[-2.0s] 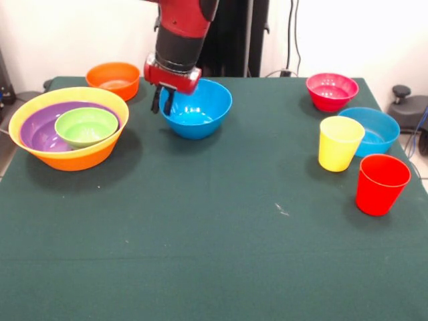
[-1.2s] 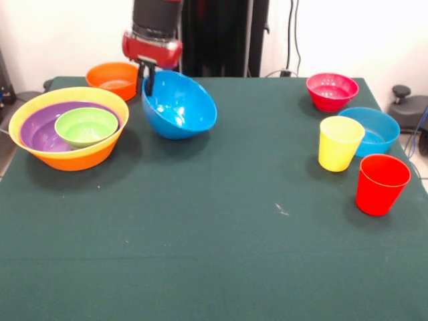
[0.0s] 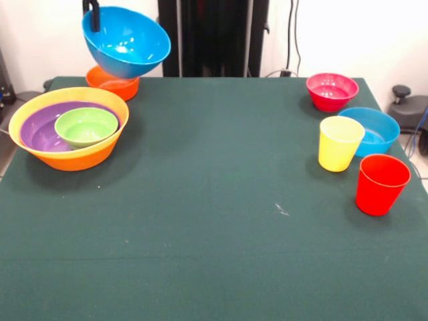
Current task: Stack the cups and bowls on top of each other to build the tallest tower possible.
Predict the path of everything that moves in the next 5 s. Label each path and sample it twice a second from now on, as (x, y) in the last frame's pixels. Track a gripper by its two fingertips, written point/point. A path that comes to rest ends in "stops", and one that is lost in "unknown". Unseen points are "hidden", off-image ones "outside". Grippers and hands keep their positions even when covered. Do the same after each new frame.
large blue bowl: (126, 42) (126, 45) (123, 51) (126, 57) (120, 59) (115, 55) (106, 42) (90, 39) (70, 50) (69, 69) (79, 79)
large yellow-orange bowl: (69, 128) (69, 128) (69, 128) (69, 128) (69, 128) (69, 128) (69, 128) (69, 128) (69, 128) (71, 123) (78, 106)
small green bowl: (86, 128) (86, 128) (86, 128) (86, 128) (86, 128) (86, 128) (86, 128) (86, 128) (86, 128) (88, 121) (96, 100)
gripper: (96, 33)/(96, 33) (96, 37)/(96, 37) (92, 45)/(92, 45) (100, 53)/(100, 53) (98, 59)/(98, 59) (87, 54)/(87, 54) (79, 43)/(79, 43) (59, 37)/(59, 37) (38, 50)/(38, 50) (44, 75)/(44, 75) (51, 83)/(51, 83)

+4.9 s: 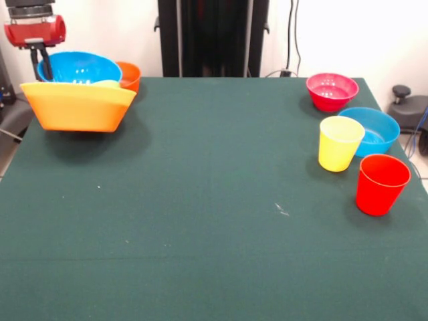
large blue bowl: (80, 79) (79, 80) (77, 80) (75, 79) (80, 75) (83, 71) (88, 61) (92, 53) (94, 45) (85, 55) (80, 67)
large yellow-orange bowl: (78, 106) (78, 105) (80, 104) (83, 108) (74, 121) (69, 128) stops
small green bowl: (96, 100) (96, 100) (97, 99) (99, 102) (92, 117) (88, 124) stops
gripper: (51, 83)/(51, 83) (51, 84)/(51, 84) (50, 83)/(50, 83) (45, 80)/(45, 80) (47, 76)/(47, 76) (56, 67)/(56, 67) (58, 60)/(58, 60) (58, 53)/(58, 53) (59, 46)/(59, 46) (50, 54)/(50, 54) (45, 68)/(45, 68)

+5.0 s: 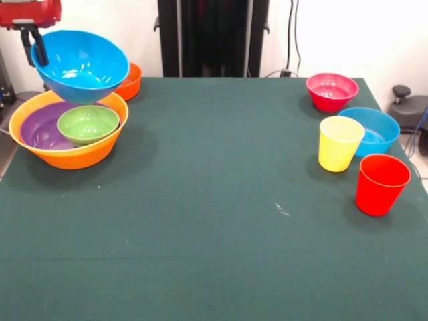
large blue bowl: (80, 67) (82, 70) (82, 70) (66, 92) (77, 102) (84, 104) stops
small green bowl: (88, 126) (88, 126) (88, 126) (79, 124) (84, 125) (88, 126) stops
gripper: (45, 68)/(45, 68) (48, 71)/(48, 71) (48, 71)/(48, 71) (59, 71)/(37, 71) (59, 71)/(37, 71) (57, 66)/(34, 66) (102, 65)/(77, 63) (197, 84)/(173, 78) (221, 87)/(199, 81) (209, 82)/(188, 74) (215, 76)/(195, 67)

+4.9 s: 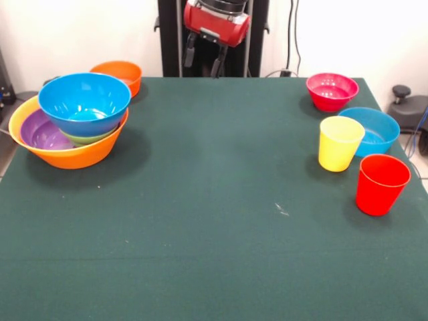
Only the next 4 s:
gripper: (213, 78)/(193, 69) (217, 58)/(197, 49) (210, 39)/(191, 28) (220, 34)/(201, 23) (252, 35)/(230, 25) (273, 43)/(250, 33) (278, 50)/(256, 39) (275, 50)/(253, 39) (283, 47)/(260, 36)

